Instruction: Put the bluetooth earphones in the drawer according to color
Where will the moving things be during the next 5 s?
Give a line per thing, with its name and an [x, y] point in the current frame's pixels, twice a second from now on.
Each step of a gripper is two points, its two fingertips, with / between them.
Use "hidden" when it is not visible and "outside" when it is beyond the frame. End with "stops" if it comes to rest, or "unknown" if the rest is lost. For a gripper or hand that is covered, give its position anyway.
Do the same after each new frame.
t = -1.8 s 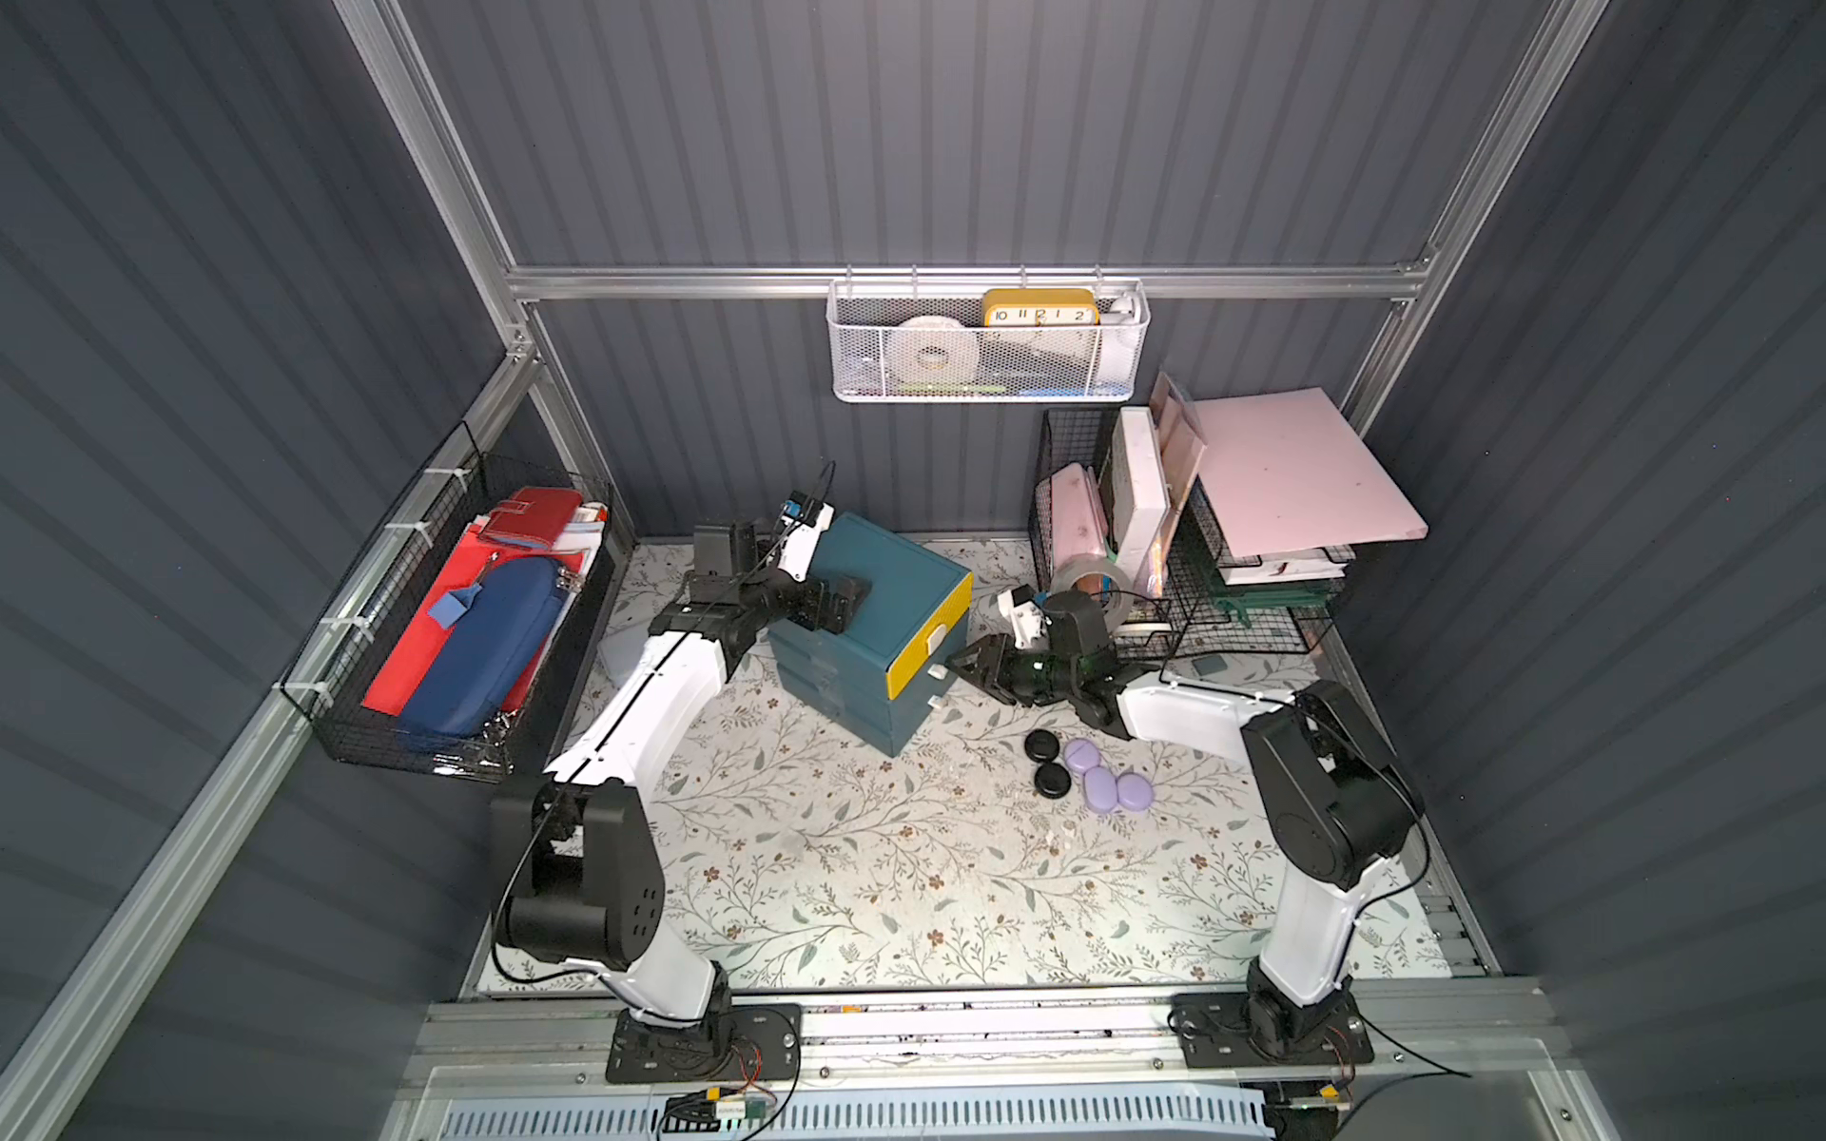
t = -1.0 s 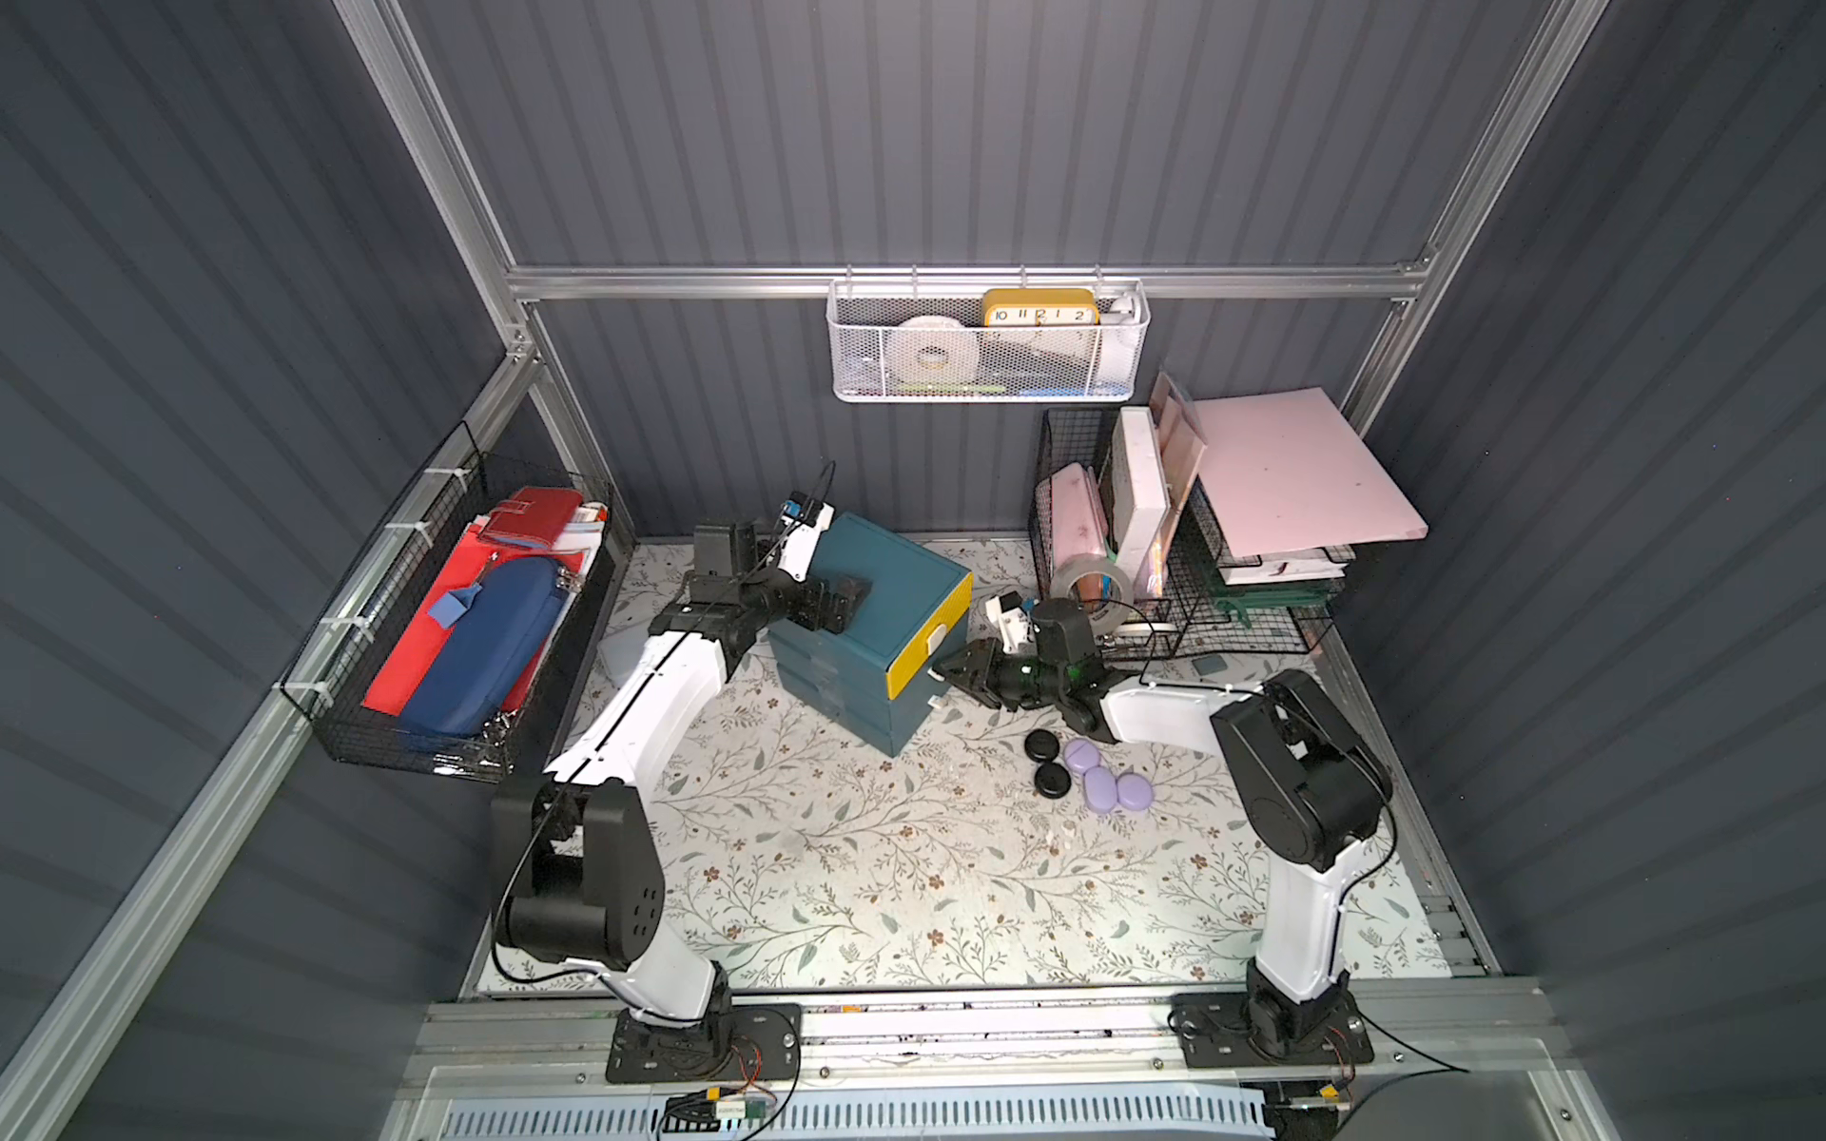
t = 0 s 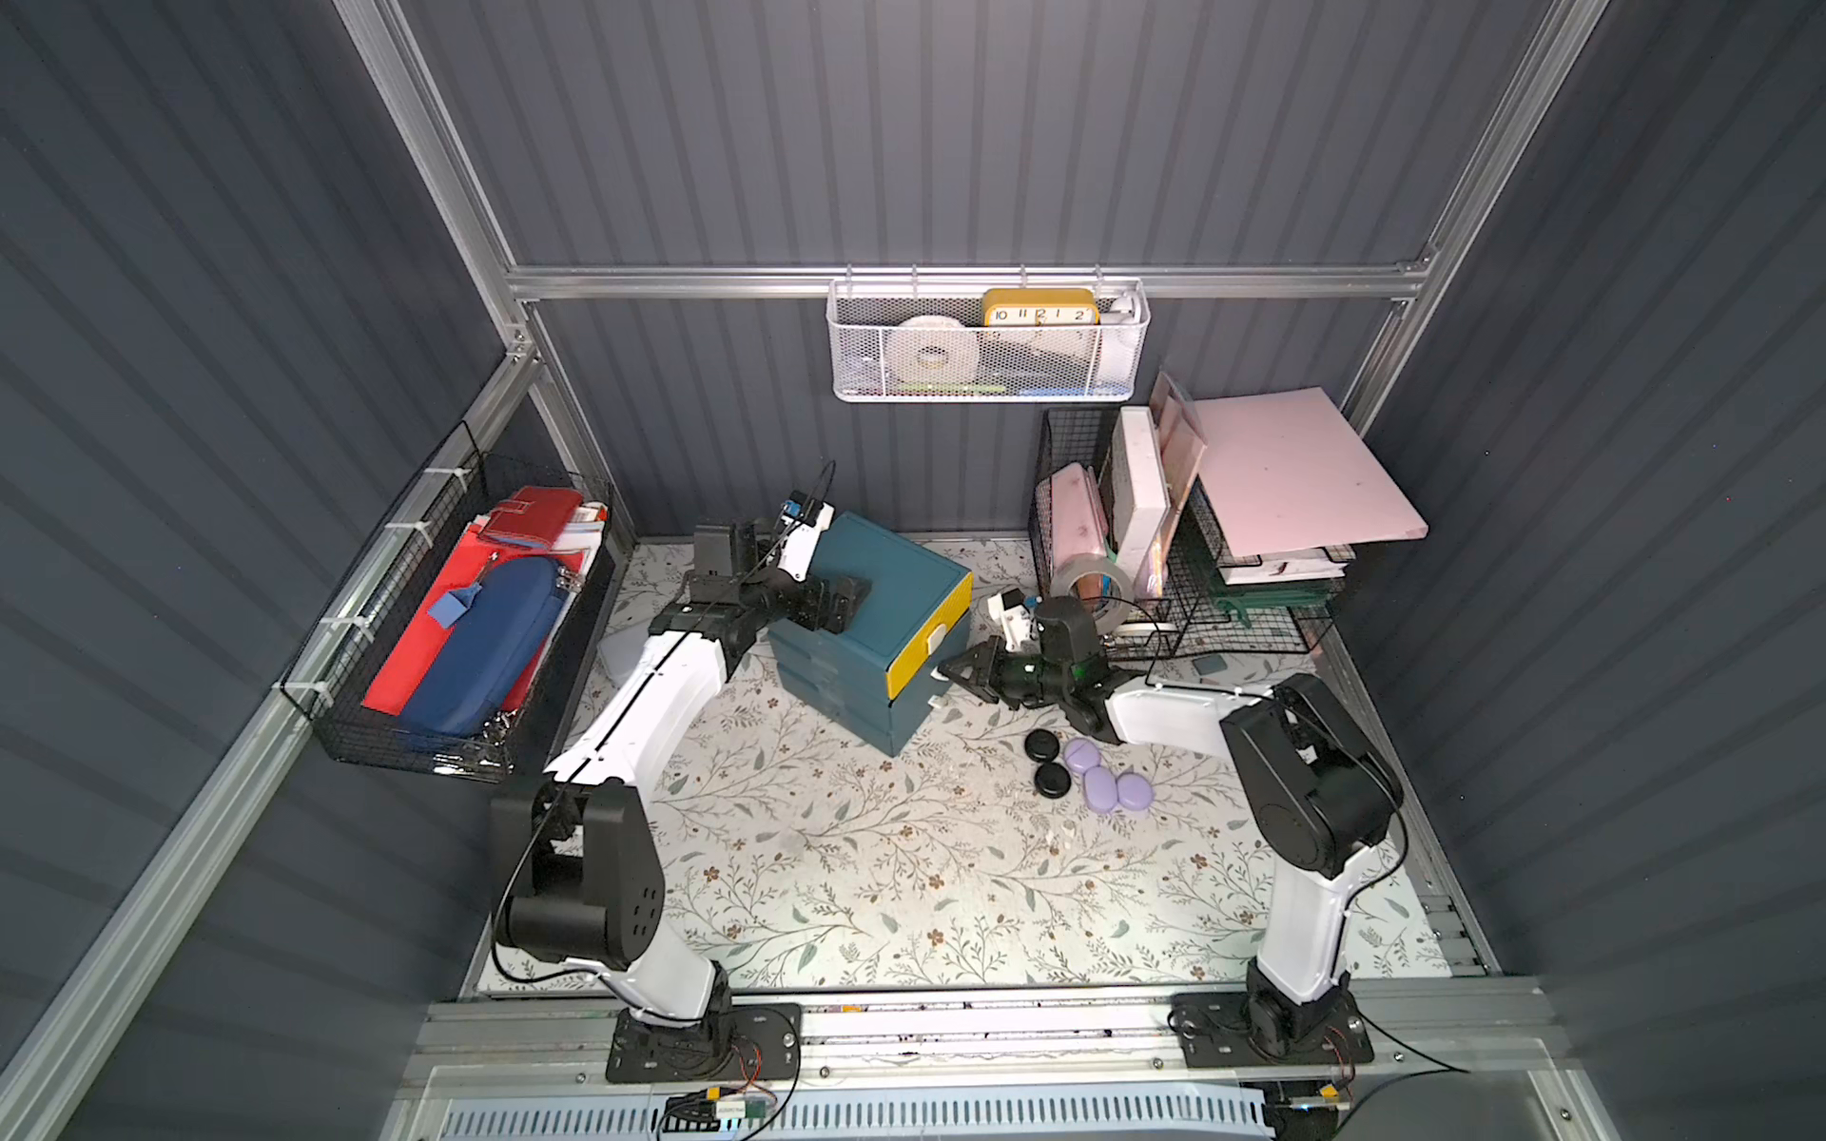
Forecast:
teal drawer: [899, 653] [924, 667] [941, 676] stops
right gripper: [936, 673]/[941, 667] [962, 685]/[967, 676] [978, 693]/[984, 684] [984, 696]/[990, 687] [995, 698]/[1002, 684] [1038, 710]/[1050, 683] [1070, 742]/[1080, 703] [1073, 772]/[1074, 728] [1071, 786]/[1067, 741] [1073, 794]/[1066, 750] [1083, 806]/[1074, 763]

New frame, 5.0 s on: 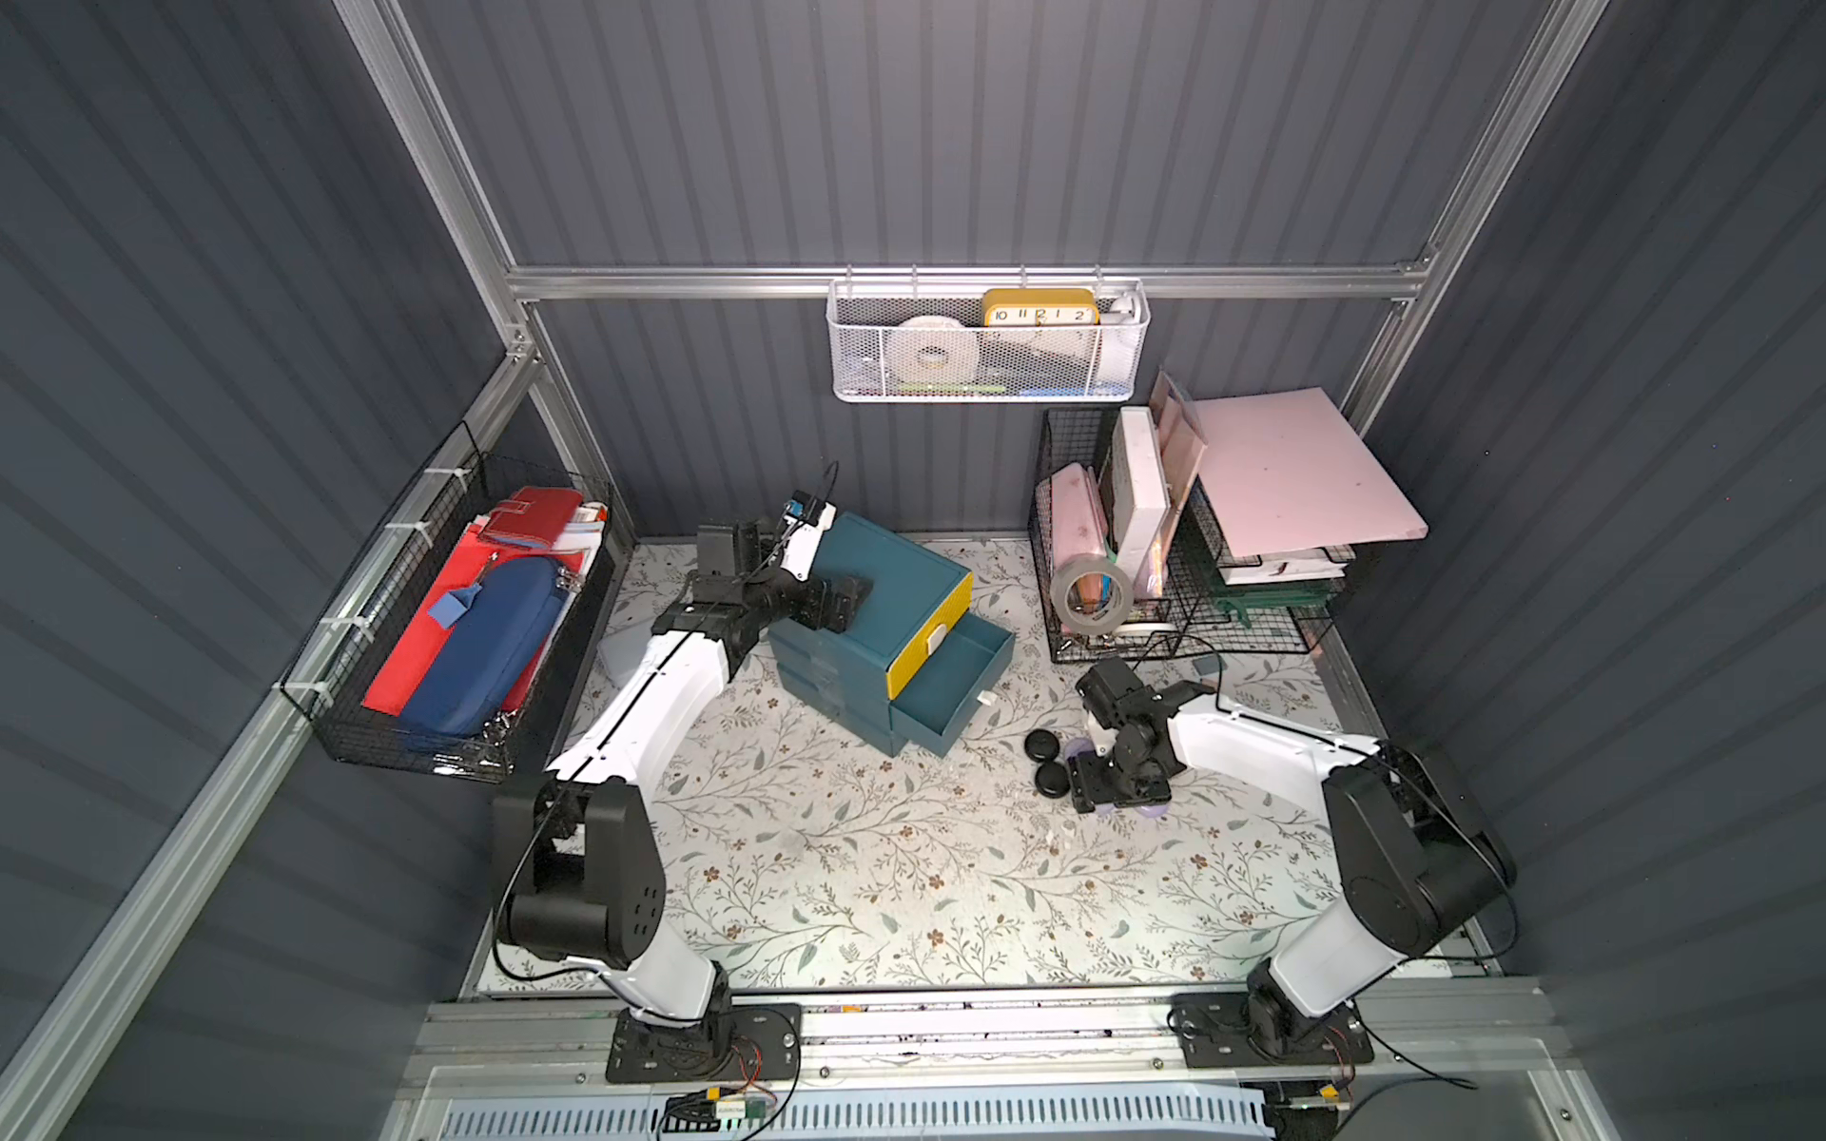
purple earphone case: [1099, 787] [1101, 790] hidden hidden hidden hidden [973, 636] [958, 639] [954, 641] [939, 660] [910, 697]
right gripper: [1084, 807]/[1076, 764] [1087, 807]/[1078, 767] [1086, 787]/[1078, 746] [1085, 764]/[1078, 722] [1073, 726]/[1066, 684] [1021, 671]/[1012, 629] [981, 663]/[972, 620] [961, 664]/[955, 619] [959, 666]/[951, 621] [956, 671]/[947, 624] [950, 679]/[941, 628]

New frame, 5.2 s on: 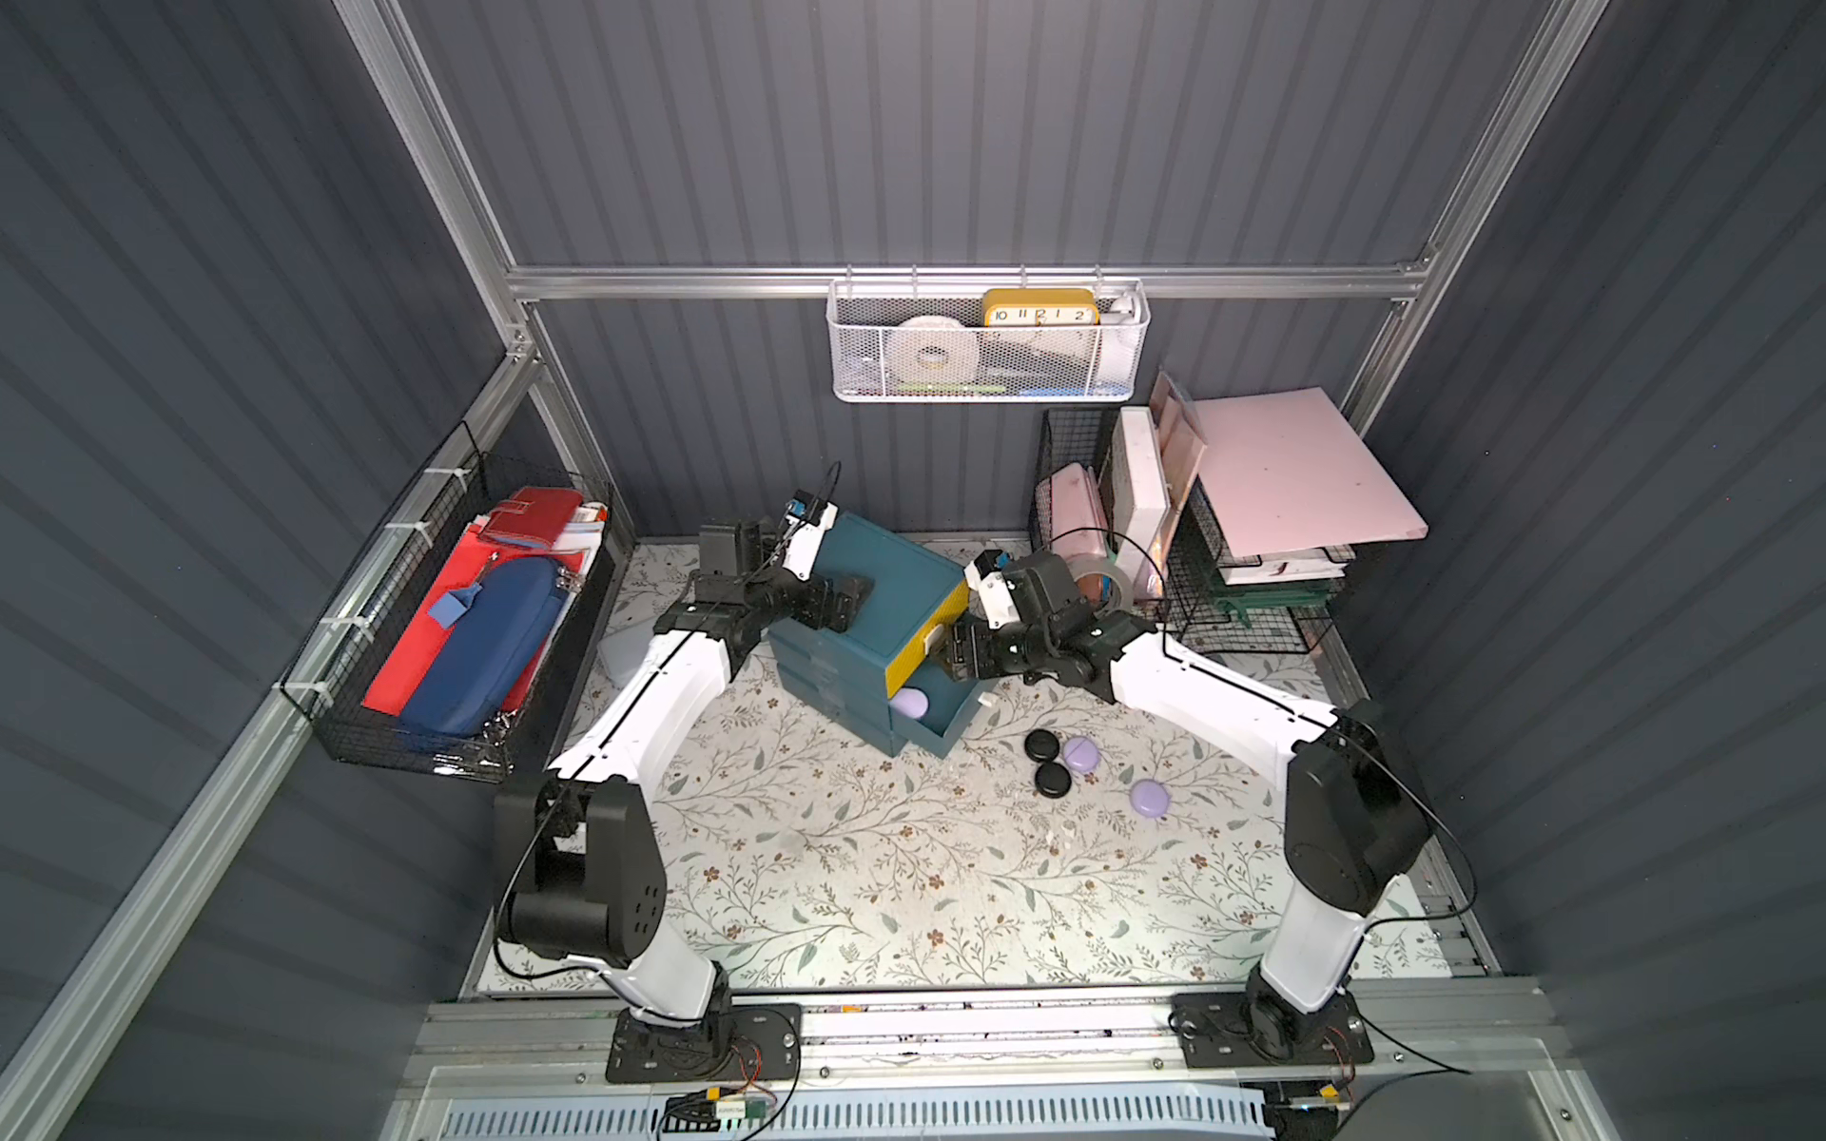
purple earphone case: [1150, 799] [1150, 799] [1150, 799] [1150, 799] [1150, 799] [1150, 799] [1153, 798] [1155, 796] hidden hidden [965, 640]
right gripper: [950, 679]/[941, 628] [999, 667]/[993, 616] [1101, 722]/[1101, 670] [1115, 769]/[1121, 719] [1118, 787]/[1128, 740] [1118, 793]/[1130, 747] [1125, 795]/[1136, 750] [1129, 779]/[1140, 736] [1114, 717]/[1123, 674] [1036, 663]/[1036, 619] [969, 666]/[962, 620]

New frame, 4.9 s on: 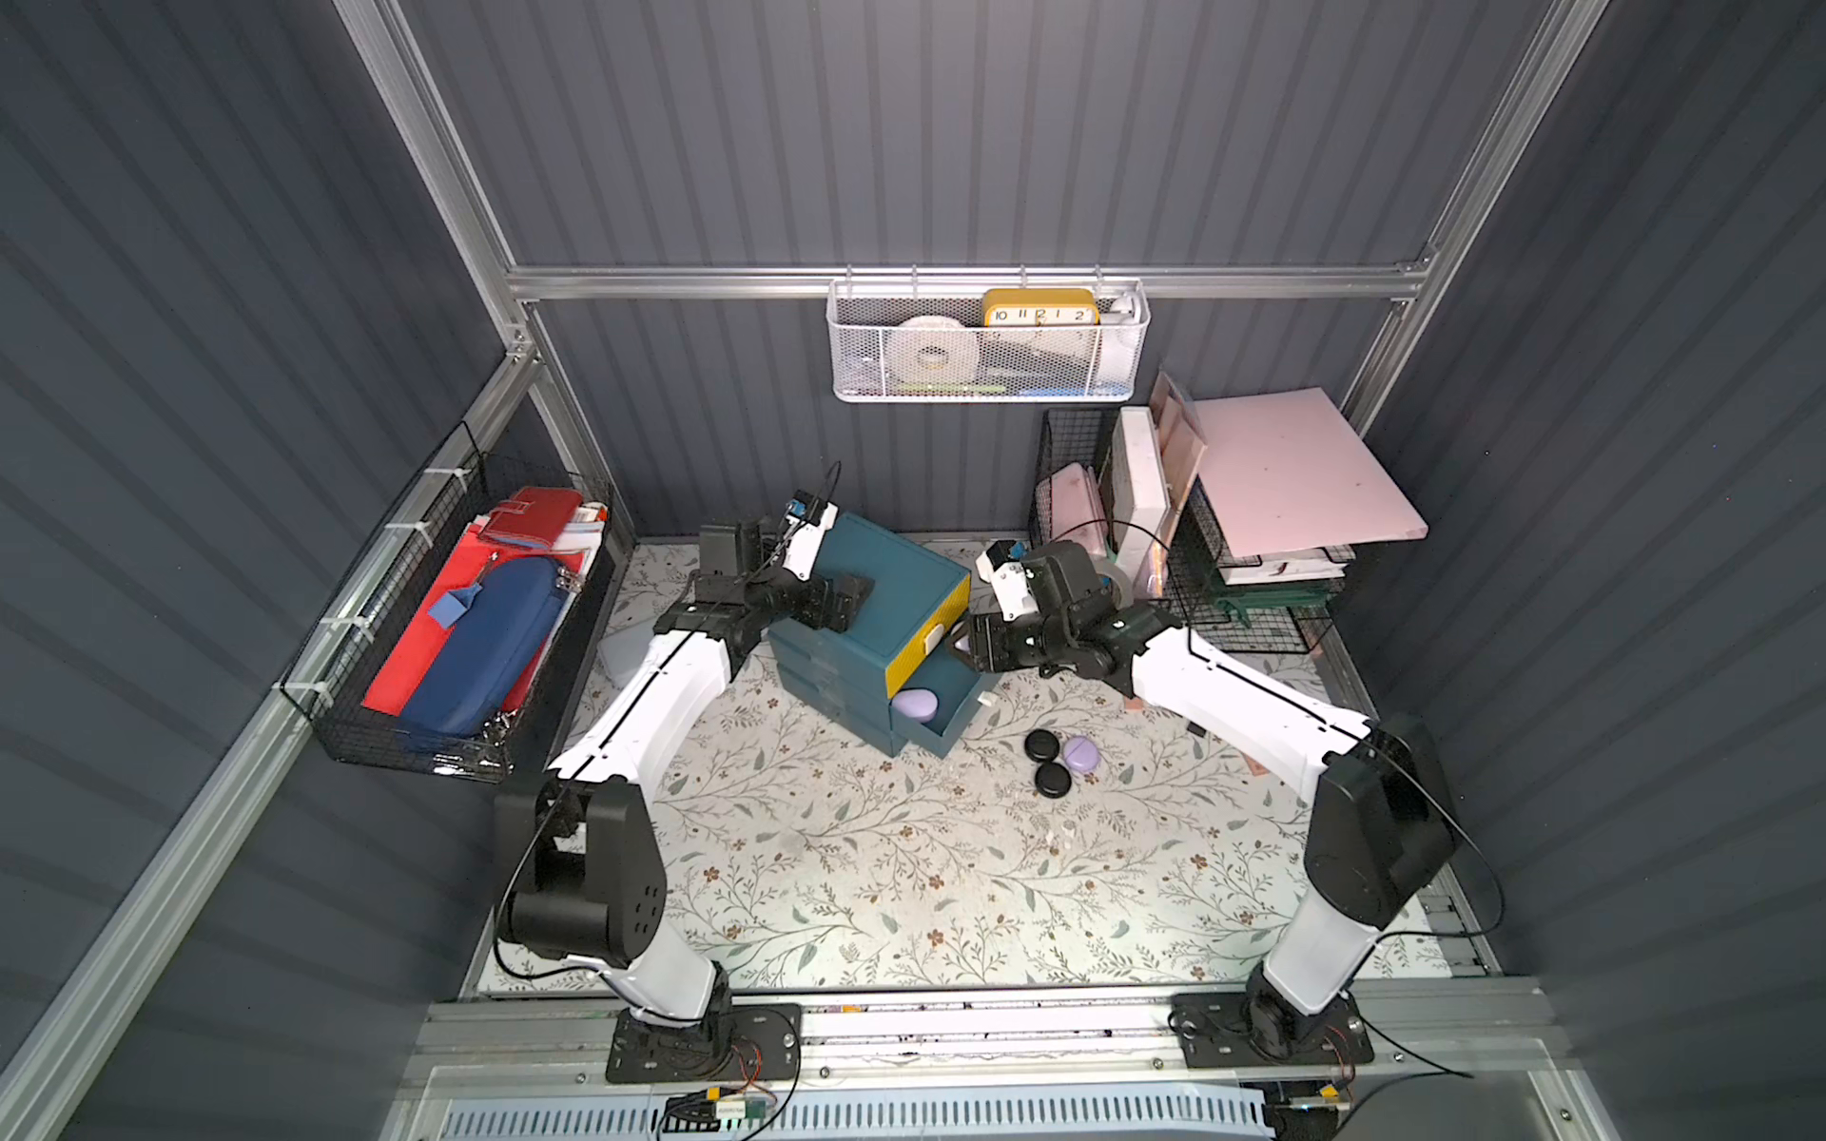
purple earphone case: [967, 639] [958, 644] [946, 663] stops
right gripper: [970, 665]/[964, 619] [965, 670]/[957, 624] [960, 676]/[950, 626] [984, 670]/[976, 618] [1039, 685]/[1033, 630] [1063, 722]/[1059, 669] [1061, 748]/[1057, 701] [1059, 758]/[1055, 712] stops

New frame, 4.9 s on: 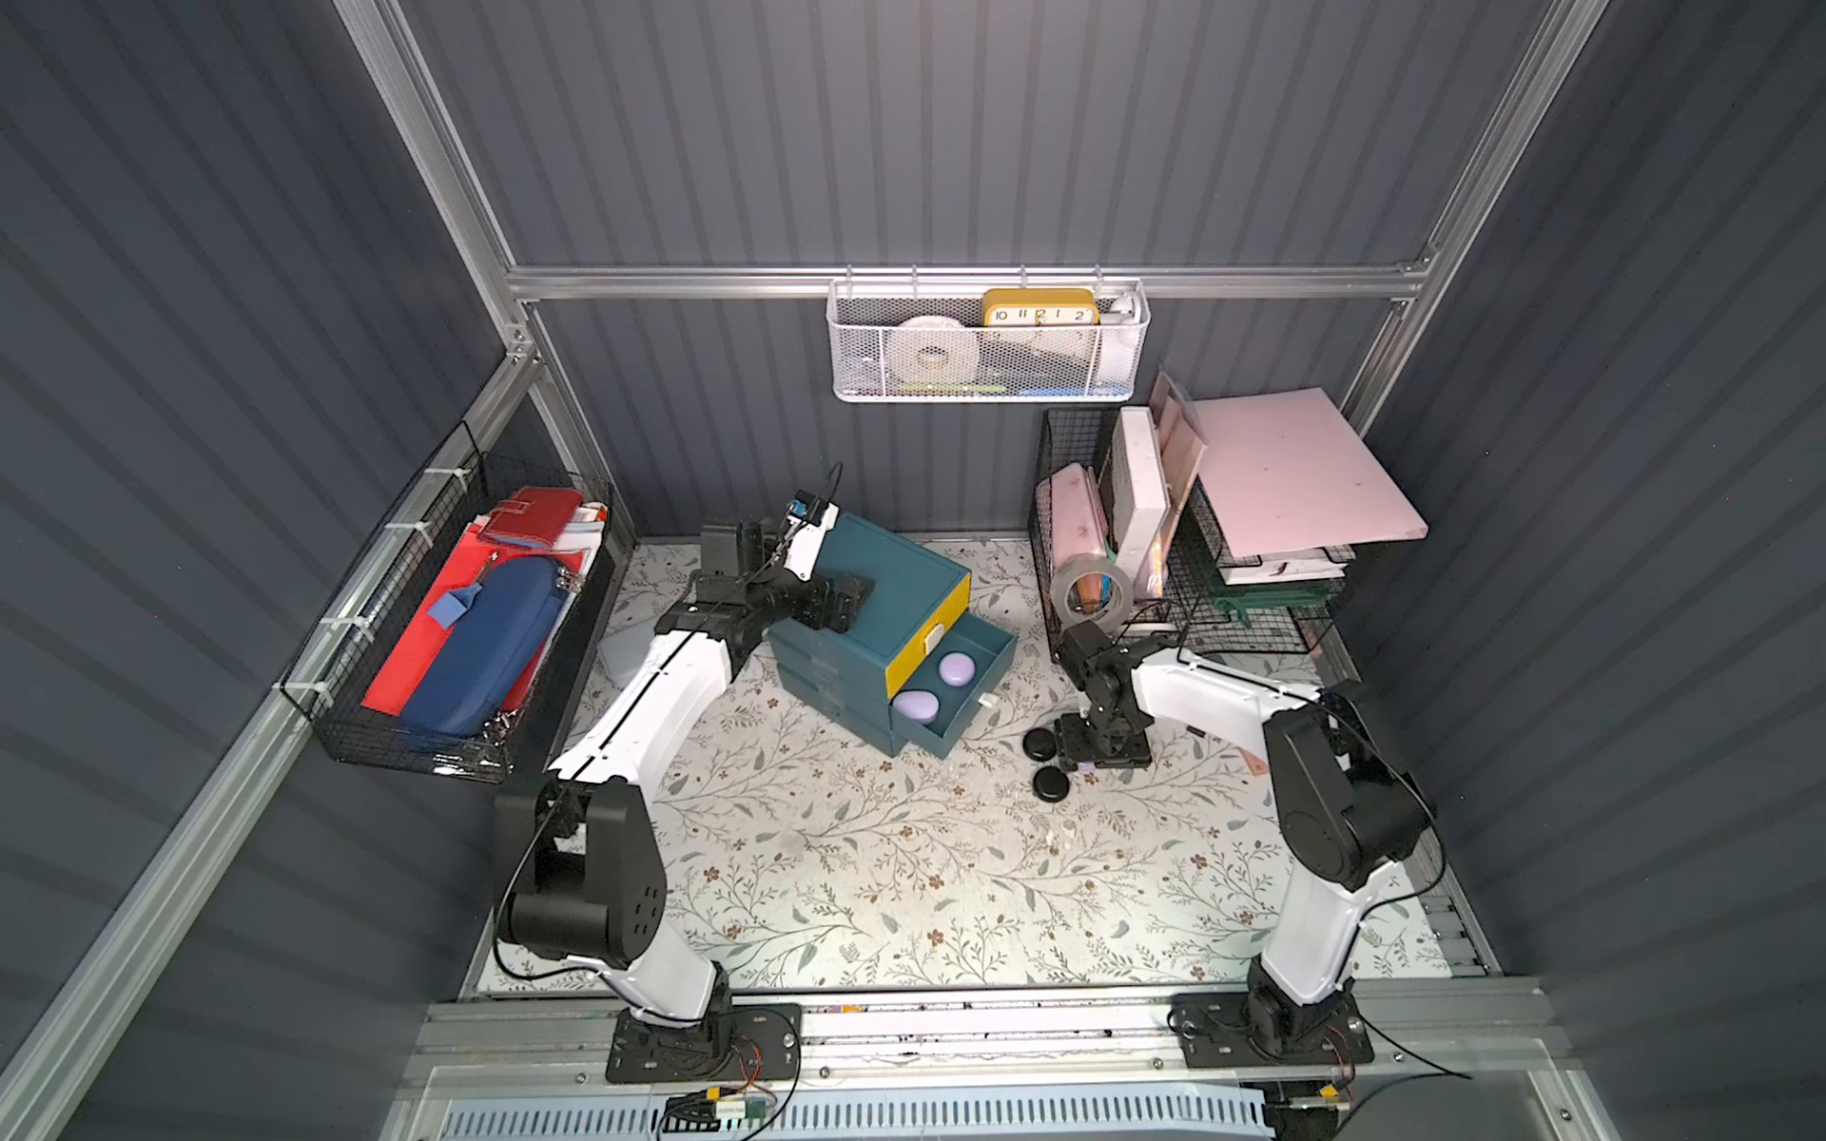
purple earphone case: [1084, 756] [1084, 756] [1084, 756] [1084, 753] [1087, 744] [1090, 736] hidden hidden hidden hidden [984, 659]
right gripper: [1064, 767]/[1059, 722] [1059, 759]/[1054, 714] [1056, 753]/[1050, 707] [1059, 759]/[1053, 713] [1065, 752]/[1059, 707] [1067, 735]/[1061, 690] [1044, 682]/[1038, 640] [995, 663]/[986, 620] [974, 667]/[966, 624] [990, 666]/[981, 621] [1014, 665]/[1006, 615]

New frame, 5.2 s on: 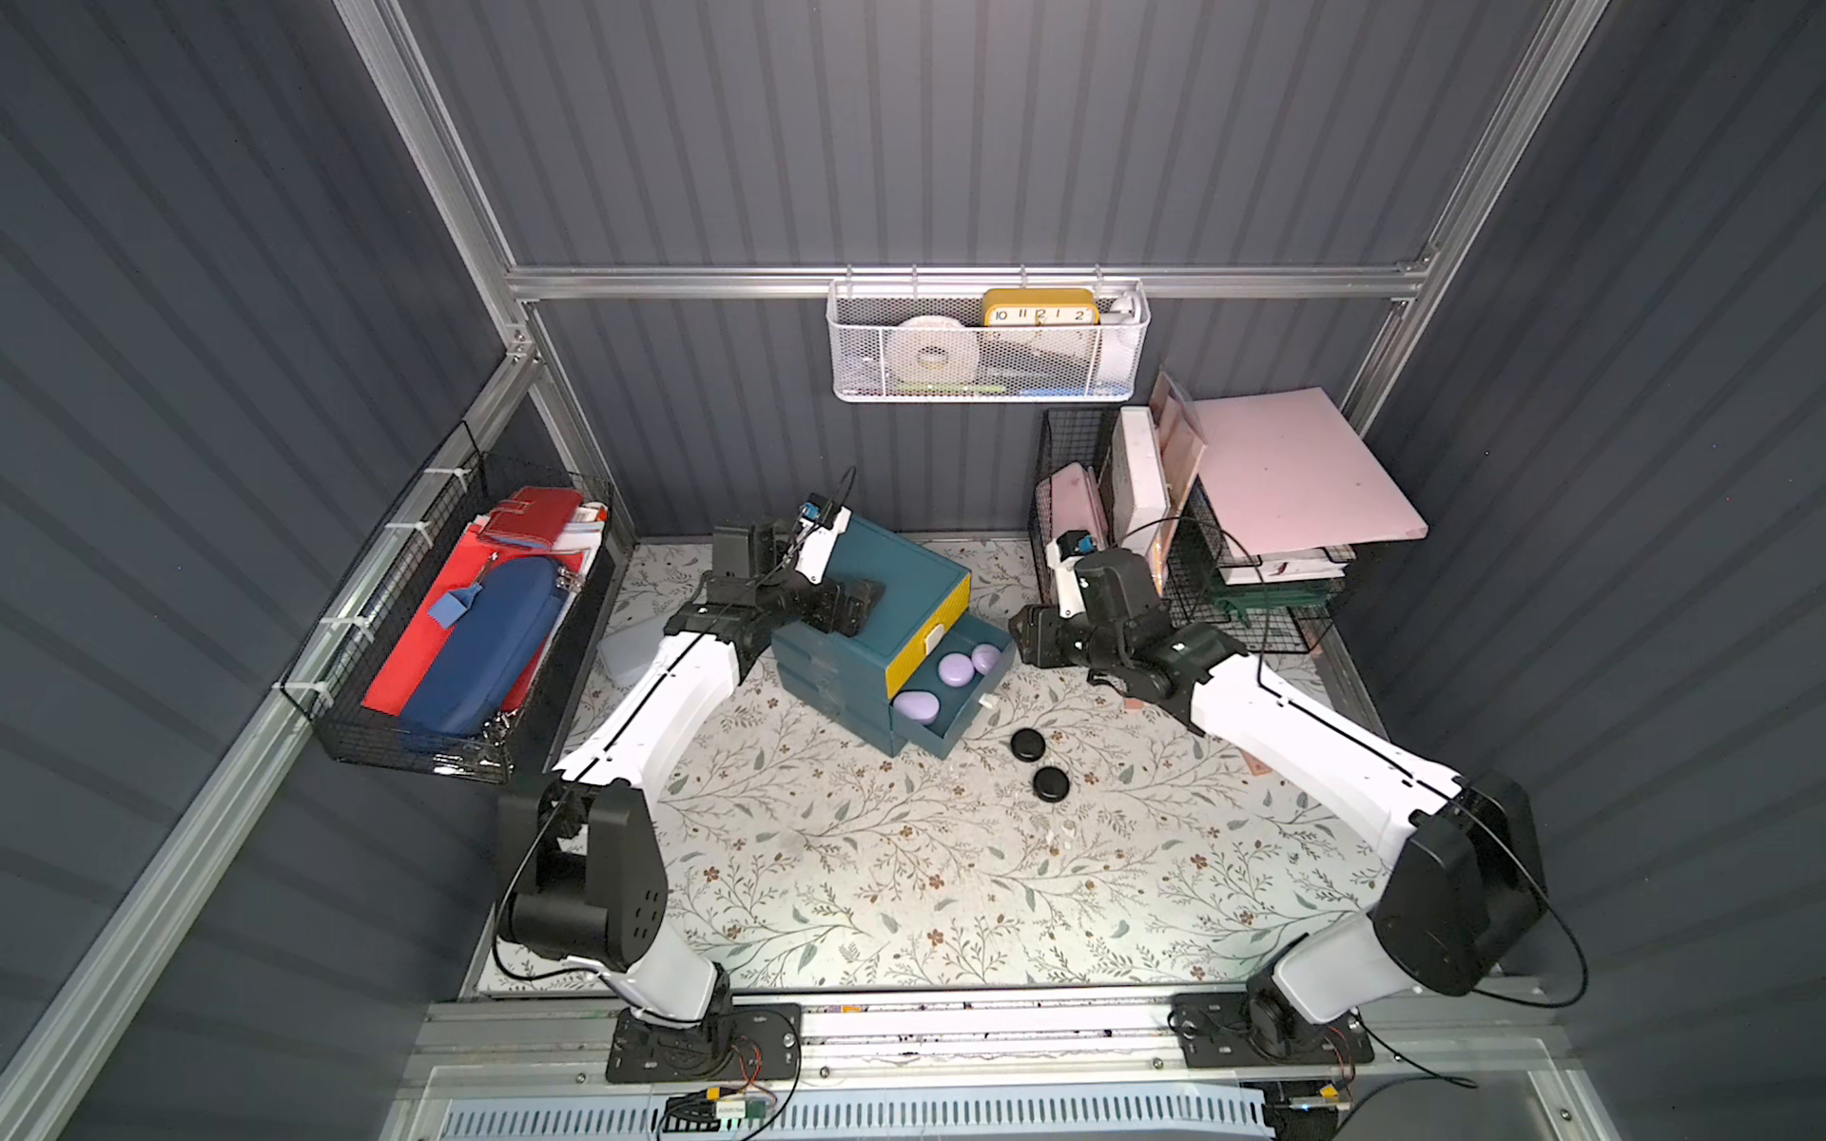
teal drawer: [947, 679] [947, 679] [947, 679] [928, 670] [904, 656] stops
right gripper: [1024, 665]/[1016, 613] [1015, 675]/[1012, 637] [1006, 685]/[1008, 660] [981, 672]/[986, 651] [960, 656]/[963, 639] [954, 656]/[957, 639] [956, 675]/[962, 661] [939, 693]/[947, 678] [933, 699]/[941, 685] stops

